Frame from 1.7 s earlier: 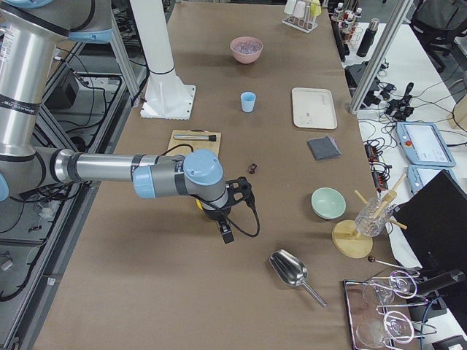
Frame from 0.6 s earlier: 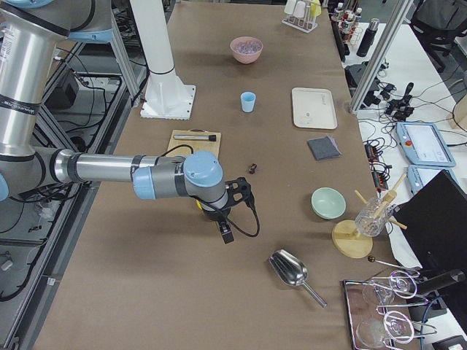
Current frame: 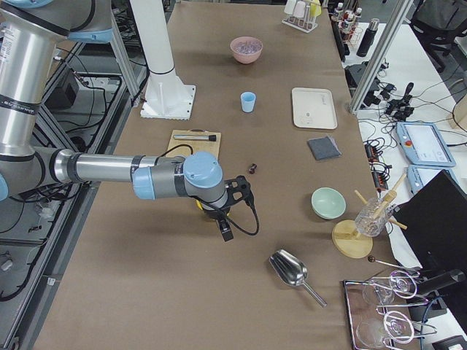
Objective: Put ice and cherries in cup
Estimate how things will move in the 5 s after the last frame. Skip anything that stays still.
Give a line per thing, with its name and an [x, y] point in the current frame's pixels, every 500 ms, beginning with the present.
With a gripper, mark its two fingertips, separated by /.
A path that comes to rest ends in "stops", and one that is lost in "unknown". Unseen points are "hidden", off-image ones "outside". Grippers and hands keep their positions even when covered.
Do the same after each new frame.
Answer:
robot's left gripper: outside outside [254, 1]/[251, 5] [249, 17]/[248, 21] [243, 28]/[243, 33] [237, 38]/[235, 44] [236, 41]/[233, 48] [240, 43]/[236, 48] stops
robot's right gripper: [219, 212]/[228, 236] [216, 208]/[224, 233] [213, 209]/[222, 233] [211, 207]/[218, 231] [210, 205]/[217, 230] [209, 207]/[216, 232] [206, 209]/[213, 234] stops

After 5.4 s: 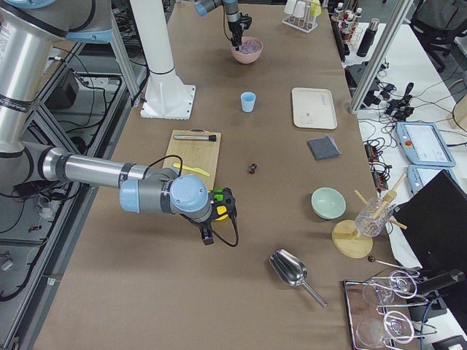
clear ice cube: [239, 50] [239, 50] [239, 50] [239, 48] [239, 44] [242, 45] [247, 52] [250, 69] [251, 81] [250, 86] [248, 90]
robot's left gripper: [240, 46]/[237, 51] [239, 46]/[237, 51] [239, 47]/[237, 51] [239, 48]/[238, 51] [239, 45]/[238, 48] [241, 42]/[240, 43] [247, 51]/[247, 53] [250, 68]/[250, 70] [250, 82]/[250, 84] [248, 89]/[248, 92] [248, 89]/[248, 92]
robot's right gripper: [204, 211]/[210, 236] [204, 211]/[210, 236] [203, 212]/[209, 238] [203, 213]/[209, 238] [203, 212]/[209, 237] [209, 207]/[216, 231] [220, 195]/[229, 218] [229, 183]/[239, 205] [229, 181]/[239, 203] stops

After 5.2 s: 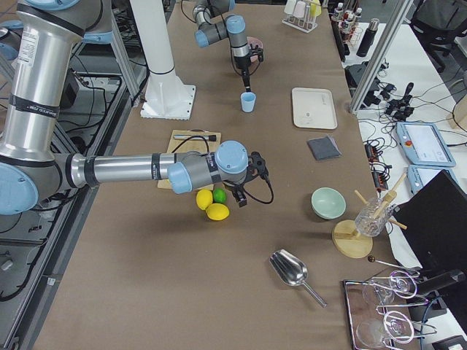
robot's left gripper: [248, 87]/[248, 92] [250, 68]/[248, 75] [250, 50]/[245, 57] [250, 41]/[243, 46] [253, 40]/[247, 45] [251, 43]/[245, 48] [248, 48]/[241, 53] [247, 49]/[241, 54] [246, 50]/[241, 54] stops
robot's right gripper: [229, 178]/[239, 200] [231, 170]/[240, 191] [231, 167]/[239, 188] [230, 166]/[239, 187] [229, 166]/[238, 186] stops

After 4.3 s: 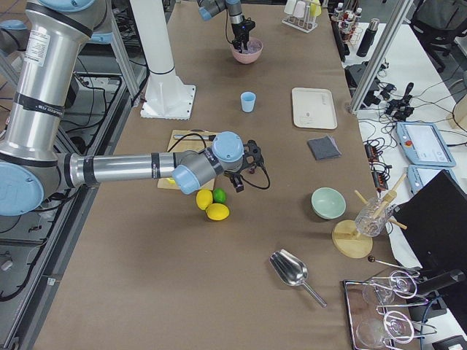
clear ice cube: [243, 51] [242, 48] [242, 46] [243, 47] [245, 57] [246, 72] [247, 80] [248, 86] [248, 90] hidden hidden
robot's left gripper: [245, 51]/[240, 55] [244, 52]/[241, 54] [242, 48]/[240, 50] [243, 46]/[241, 47] [246, 57]/[244, 58] [246, 74]/[245, 77] [245, 85]/[244, 88] [246, 89]/[245, 91] [248, 90]/[247, 93] [248, 85]/[247, 93] [253, 68]/[250, 75]
robot's right gripper: [228, 165]/[237, 186] [227, 164]/[236, 185] [227, 164]/[236, 185] [228, 163]/[237, 183] [229, 158]/[239, 179] [229, 157]/[238, 177] [228, 157]/[237, 177] [227, 158]/[236, 178] [226, 158]/[236, 178] [226, 158]/[236, 178] [231, 154]/[240, 174]

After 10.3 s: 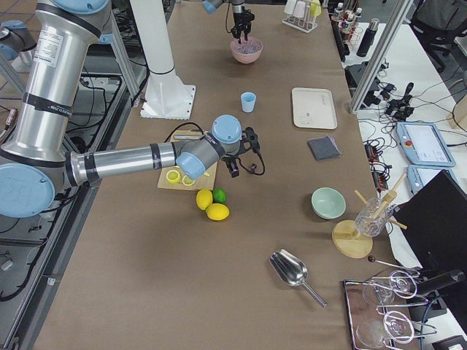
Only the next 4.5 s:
clear ice cube: [240, 46] [240, 46] [240, 46] [240, 46] [240, 46] [241, 46] [242, 46] [243, 51] [243, 65] [243, 80]
robot's left gripper: [245, 41]/[239, 44] [245, 42]/[239, 45] [244, 43]/[239, 45] [244, 43]/[238, 46] [242, 44]/[238, 47] [241, 44]/[239, 45] [240, 40]/[238, 41] [244, 51]/[242, 52] [241, 69]/[240, 71] [247, 84]/[246, 86]

